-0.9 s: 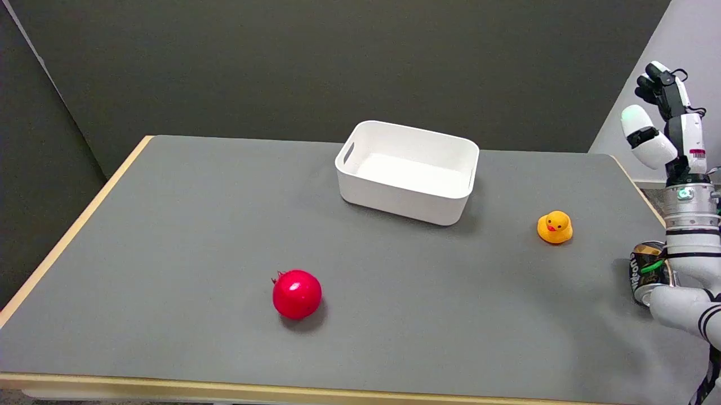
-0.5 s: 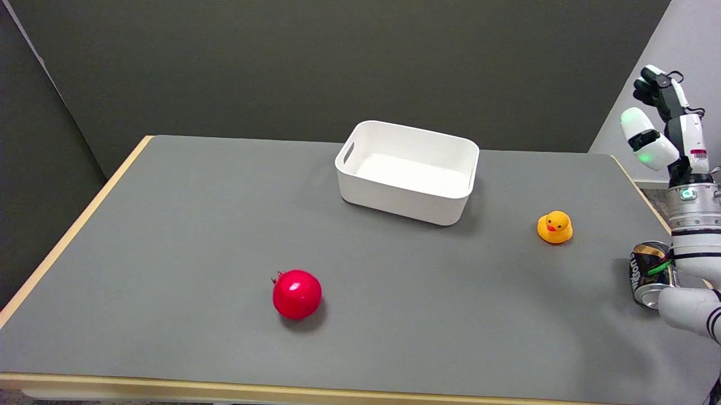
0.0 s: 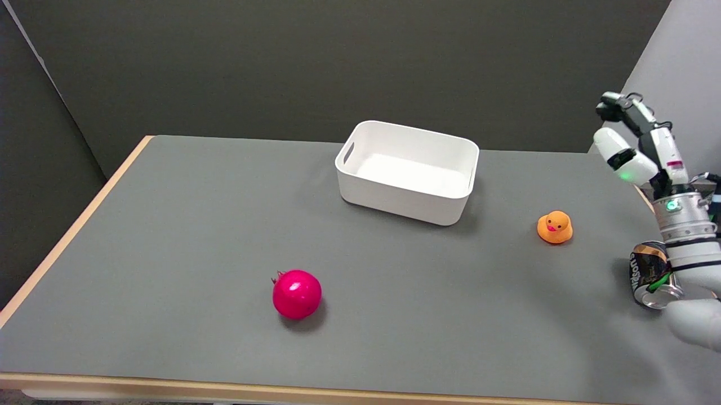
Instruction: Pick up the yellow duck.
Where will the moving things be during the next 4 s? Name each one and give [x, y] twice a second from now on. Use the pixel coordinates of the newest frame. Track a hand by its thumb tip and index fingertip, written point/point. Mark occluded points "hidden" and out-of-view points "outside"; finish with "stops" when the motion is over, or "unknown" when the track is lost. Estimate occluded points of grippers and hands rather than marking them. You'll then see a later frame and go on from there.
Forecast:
robot hand: [600, 133]/[599, 110] [581, 166]/[584, 150] [565, 189]/[569, 168] [549, 212]/[555, 187] [540, 225]/[547, 201] [540, 225]/[550, 205] [538, 227]/[549, 206] [537, 229]/[545, 208] [536, 231]/[540, 211]

